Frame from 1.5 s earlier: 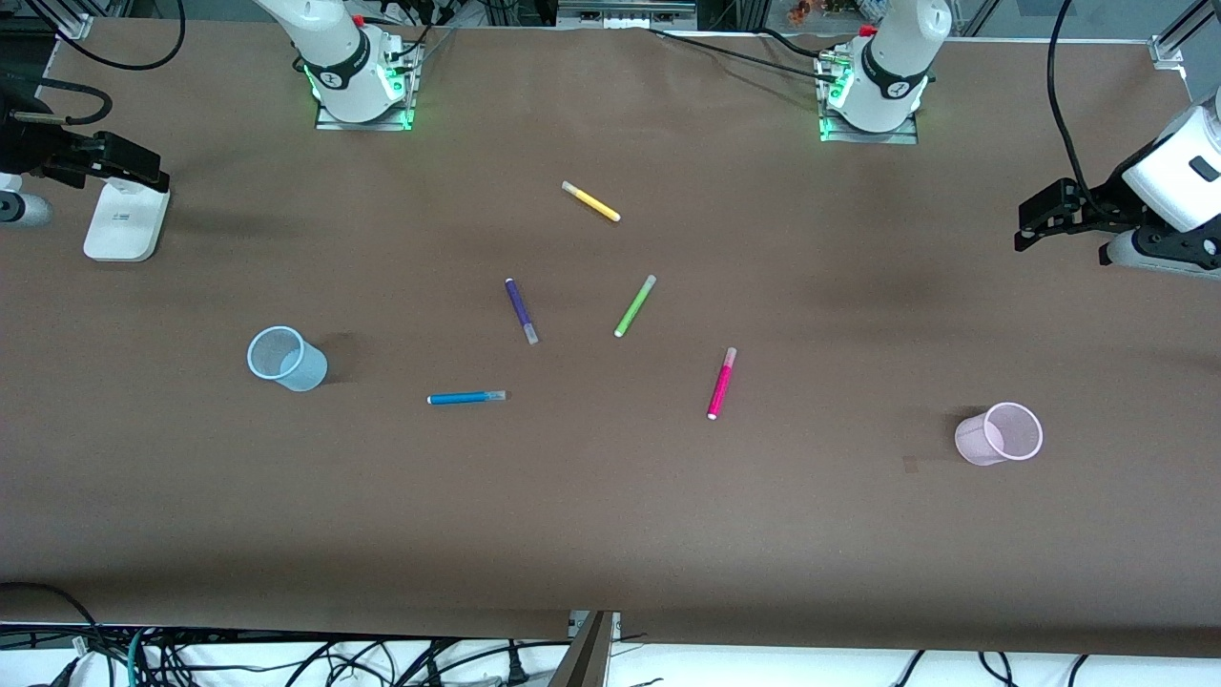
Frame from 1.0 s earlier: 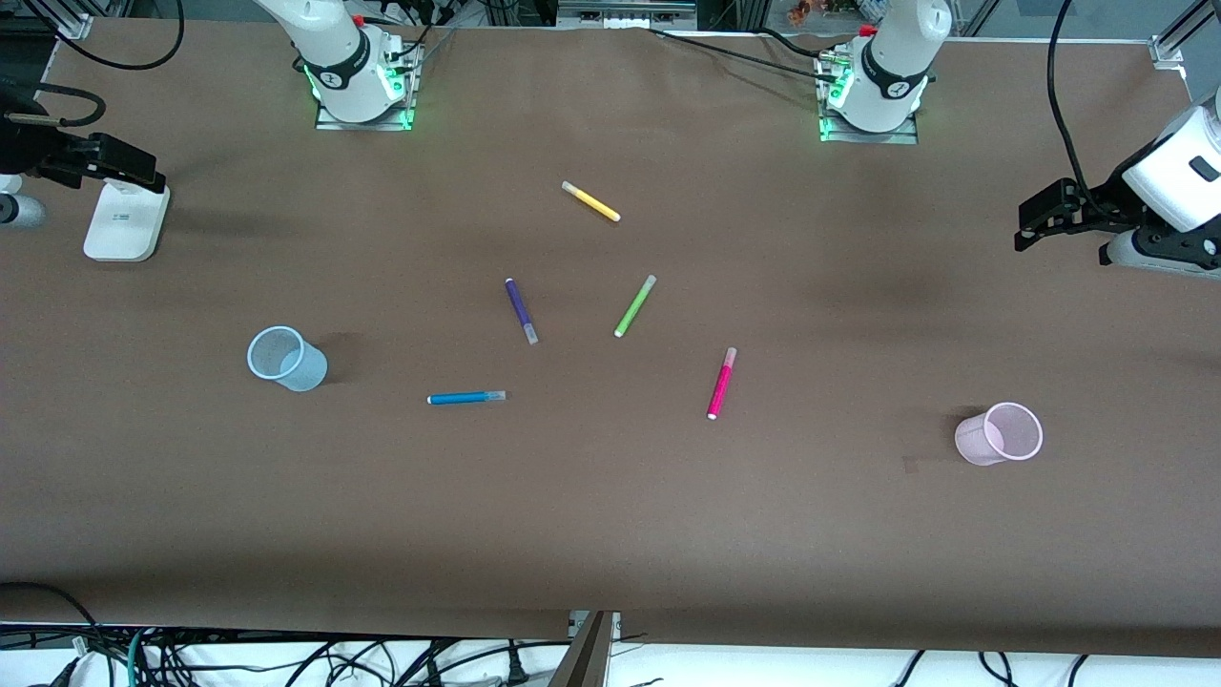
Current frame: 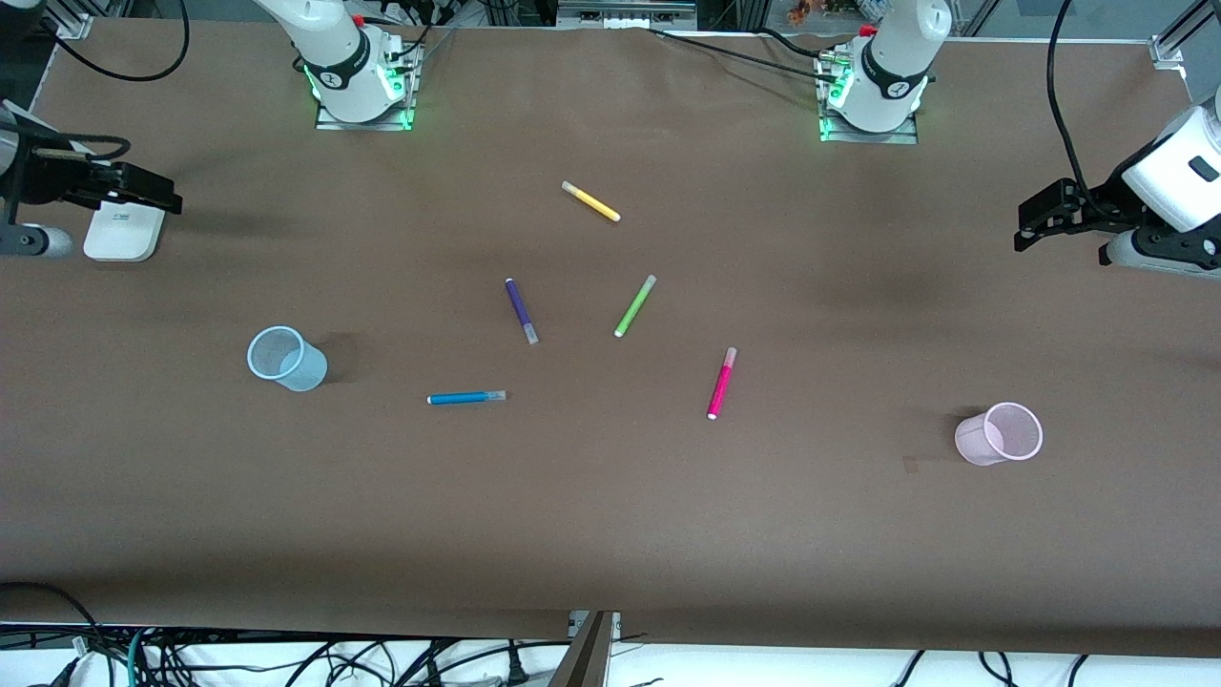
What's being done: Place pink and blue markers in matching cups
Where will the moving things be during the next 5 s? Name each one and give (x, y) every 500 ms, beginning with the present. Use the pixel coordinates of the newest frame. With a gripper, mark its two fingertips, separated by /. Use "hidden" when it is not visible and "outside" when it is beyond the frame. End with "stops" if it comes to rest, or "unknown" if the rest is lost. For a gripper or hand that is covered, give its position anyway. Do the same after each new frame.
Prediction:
pink marker: (721, 384) (721, 384) (721, 384) (721, 384) (721, 384) (721, 384) (721, 384) (721, 384) (732, 384) (756, 384) (836, 365)
robot's left gripper: (1019, 244)/(1097, 256) (1018, 244)/(1095, 257) (1016, 244)/(1094, 257) (1013, 244)/(1090, 257) (925, 300)/(993, 319) (802, 360)/(858, 379) (729, 358)/(780, 374) (714, 355)/(755, 368) (717, 357)/(742, 364) (736, 361)/(745, 364) (834, 326)/(844, 330)
robot's right gripper: (103, 203)/(176, 207) (169, 238)/(240, 233) (255, 293)/(321, 276) (295, 311)/(358, 290) (344, 330)/(403, 305) (378, 347)/(433, 318) (437, 371)/(479, 334) (456, 398)/(481, 351) (466, 406)/(485, 358) (473, 413)/(491, 366) (473, 419)/(491, 373)

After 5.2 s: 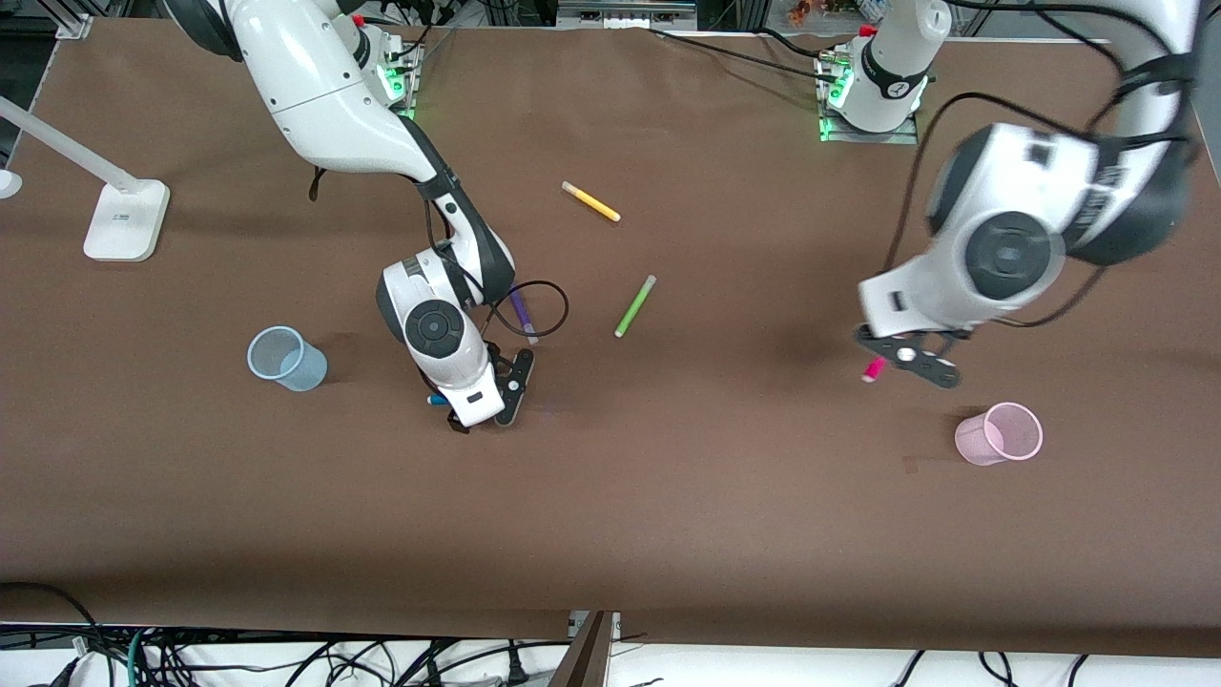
blue marker: (467, 397) (467, 397) (467, 397) (467, 395) (467, 393) hidden (332, 349) (308, 336) (280, 321) (282, 328) (284, 336)
pink marker: (887, 351) hidden hidden hidden hidden (1002, 427) stops
robot's left gripper: (903, 310)/(914, 316) (1086, 330)/(1095, 340) (1126, 388)/(1134, 399) (1080, 401)/(1088, 411) (1041, 387)/(1071, 428) (986, 358)/(1047, 399) (961, 316)/(1035, 337) (972, 282)/(1048, 297) (992, 253)/(1070, 268) (979, 252)/(1053, 269) (980, 252)/(1053, 269)
robot's right gripper: (472, 422)/(490, 376) (474, 422)/(491, 376) (483, 418)/(496, 381) (489, 409)/(495, 393) (484, 410)/(487, 402) (420, 397)/(423, 387) (361, 359)/(361, 348) (321, 339)/(319, 328) (306, 323)/(304, 313) stops

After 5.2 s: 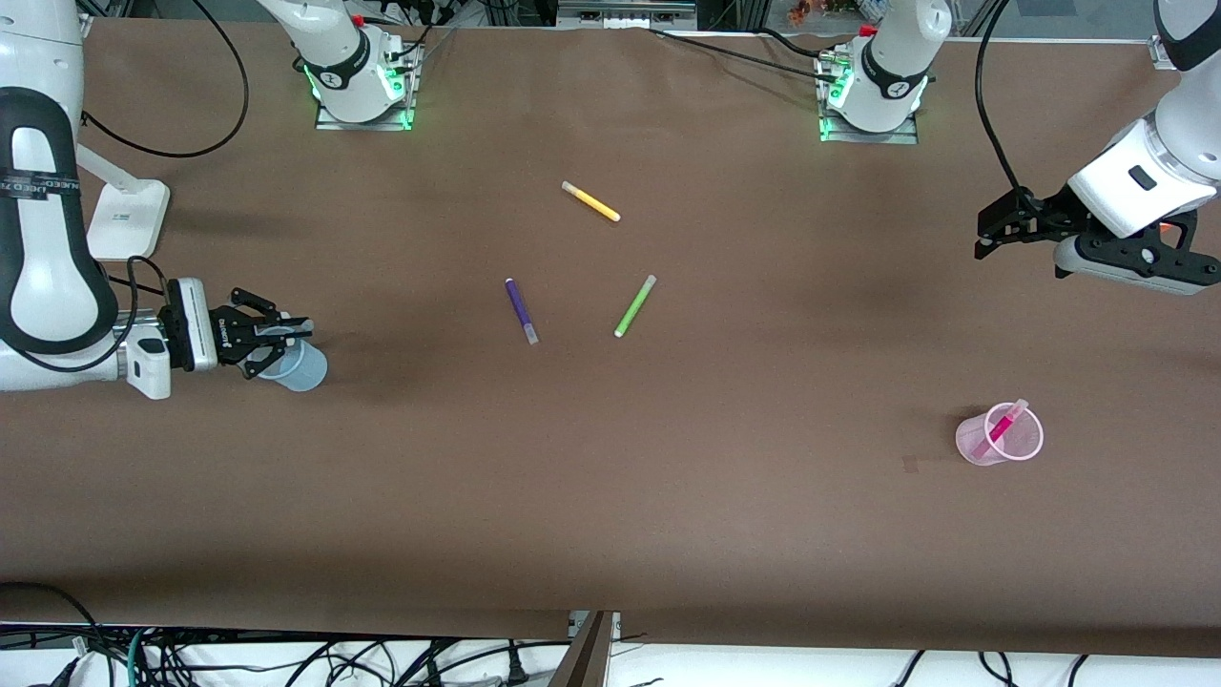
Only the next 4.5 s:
robot's right gripper: (311, 334)/(308, 322) (284, 370)/(280, 318) (253, 385)/(257, 324) (214, 381)/(232, 329) (147, 339)/(199, 308) (155, 265)/(222, 262) (122, 213)/(192, 220) (87, 214)/(161, 217) (75, 216)/(150, 220) (42, 200)/(121, 206)

